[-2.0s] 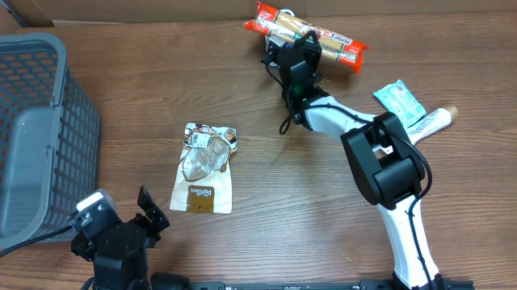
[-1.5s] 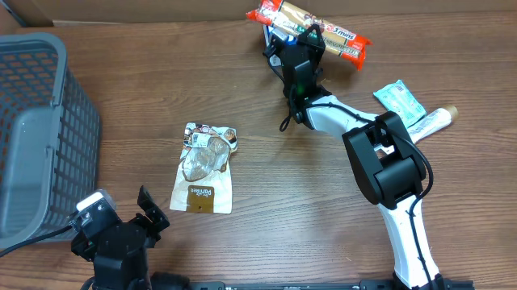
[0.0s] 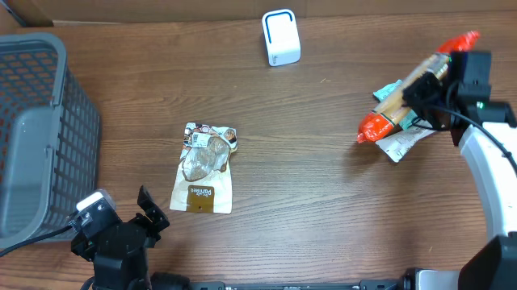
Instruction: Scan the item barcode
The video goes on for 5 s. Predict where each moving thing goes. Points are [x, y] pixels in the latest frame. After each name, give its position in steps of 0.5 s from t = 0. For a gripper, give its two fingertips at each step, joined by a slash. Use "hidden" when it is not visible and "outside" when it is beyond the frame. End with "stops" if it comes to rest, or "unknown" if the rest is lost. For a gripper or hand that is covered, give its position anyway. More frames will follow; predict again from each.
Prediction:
orange-ended spaghetti pack: [417, 87] [428, 120] [405, 115] stops
cream and brown snack pouch: [204, 168] [204, 168] [204, 168] [204, 168] [204, 168] [204, 168] [204, 169] [201, 174] [202, 181] [225, 168] [261, 147]
small teal packet: [401, 104] [401, 104] [395, 91] stops
robot's right gripper: [409, 93]/[411, 96] [420, 120]/[426, 127] [429, 113]/[452, 141] [351, 105]/[374, 113] [246, 143]/[270, 139] [217, 162]/[243, 155] [207, 149]/[228, 146] [212, 153]/[221, 152] [217, 160]/[221, 161] [248, 139]/[251, 141] [278, 129]/[282, 129]

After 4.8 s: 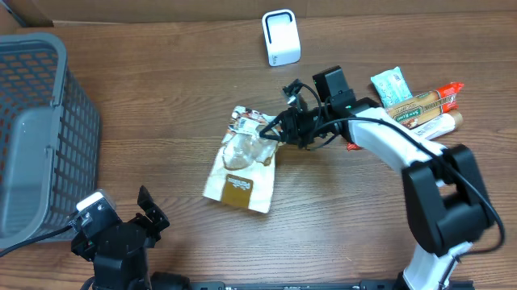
cream and brown snack pouch: [245, 160] [286, 127] [290, 118] [302, 71] [317, 35] [318, 29] [312, 30] [309, 32] [311, 31] hidden [422, 98]
robot's right gripper: [265, 136]/[268, 137] [312, 106]/[315, 104] [315, 102]/[318, 100] [328, 52]/[336, 50] [320, 31]/[327, 27] [310, 27]/[315, 21] [301, 38]/[304, 33] [298, 42]/[300, 37] [303, 39]/[306, 33] [360, 12]/[370, 9] [438, 85]/[447, 88]

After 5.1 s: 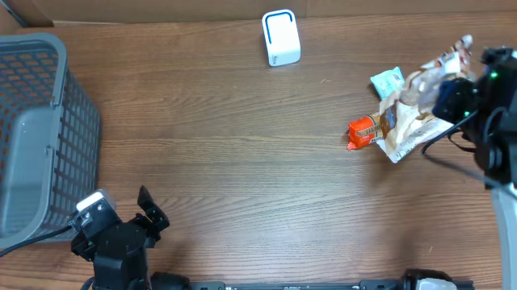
cream and brown snack pouch: [422, 98] [408, 118] stops
robot's right gripper: [446, 89]/[454, 93] [428, 105]/[458, 130] [444, 77]/[477, 104] [395, 123]/[432, 134] [405, 127]/[448, 140] [399, 111]/[451, 97] [372, 155]/[420, 132] [360, 173]/[404, 153] [359, 177]/[400, 159] stops

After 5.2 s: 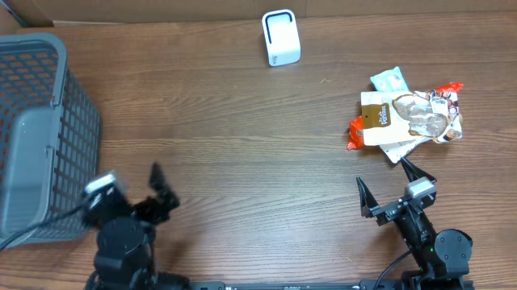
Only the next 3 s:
robot's left gripper: [110, 184]/[156, 165] [167, 154]/[212, 161] [154, 169]/[198, 172] stops

